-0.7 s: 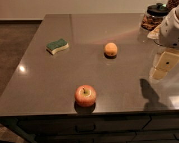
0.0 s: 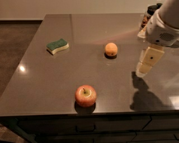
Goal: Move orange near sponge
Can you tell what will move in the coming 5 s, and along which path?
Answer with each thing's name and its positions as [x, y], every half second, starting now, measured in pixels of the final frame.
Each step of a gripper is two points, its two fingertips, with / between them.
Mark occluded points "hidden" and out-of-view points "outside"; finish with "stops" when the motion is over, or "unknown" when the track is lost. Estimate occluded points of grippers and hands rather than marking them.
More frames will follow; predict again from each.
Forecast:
orange: [111, 49] [111, 49] [111, 49] [111, 50] [111, 50] [107, 50] [97, 50] [87, 50] [78, 48] [71, 46] [71, 46]
robot gripper: [140, 75]/[139, 35] [129, 69]/[131, 35] [119, 64]/[124, 35] [114, 61]/[118, 39] [108, 59]/[112, 43] [101, 57]/[105, 45] [91, 56]/[95, 45] [82, 55]/[85, 45] [72, 53]/[76, 43] [65, 51]/[69, 41] [66, 51]/[69, 41]

